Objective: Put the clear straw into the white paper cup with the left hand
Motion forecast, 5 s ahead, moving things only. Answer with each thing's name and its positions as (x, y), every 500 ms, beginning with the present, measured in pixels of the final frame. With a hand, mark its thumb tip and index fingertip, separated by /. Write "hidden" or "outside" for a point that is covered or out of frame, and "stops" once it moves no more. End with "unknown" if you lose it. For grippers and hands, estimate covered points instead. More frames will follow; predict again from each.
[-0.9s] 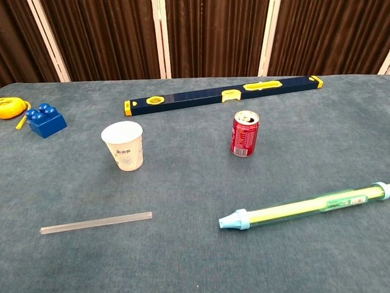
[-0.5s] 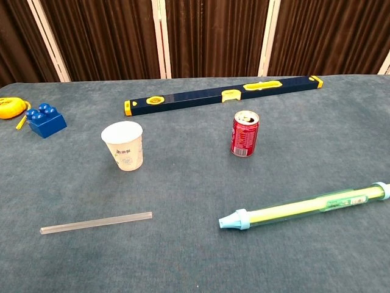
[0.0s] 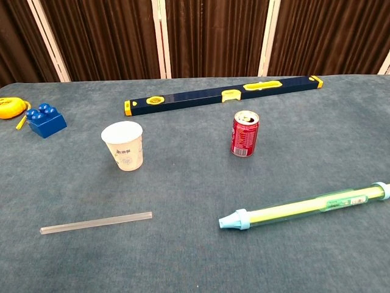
clear straw: (96, 223) (96, 223) (96, 223) (96, 223) (96, 223) (96, 223) (96, 223) (95, 224) (95, 221) (99, 191) (108, 114)
left robot hand: outside outside (29, 186)/(35, 167) (72, 215)/(80, 196) (76, 229)/(88, 207) (83, 234)/(93, 213) (85, 234)/(93, 218) (83, 231)/(89, 221) (83, 222)/(88, 218) (85, 190)/(91, 187) (93, 124)/(99, 120)

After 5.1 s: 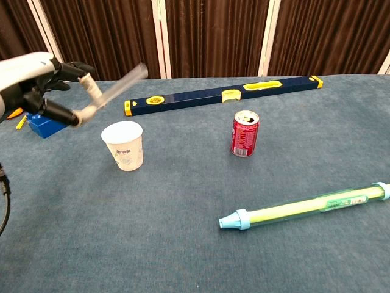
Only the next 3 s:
clear straw: (110, 95) (114, 66) (119, 74) (129, 110) (139, 123) stops
left robot hand: (95, 107)/(101, 104) (110, 86)/(115, 81) (117, 94)/(122, 89) (119, 115)/(129, 111) (121, 112)/(127, 97) (62, 110)/(77, 82) outside

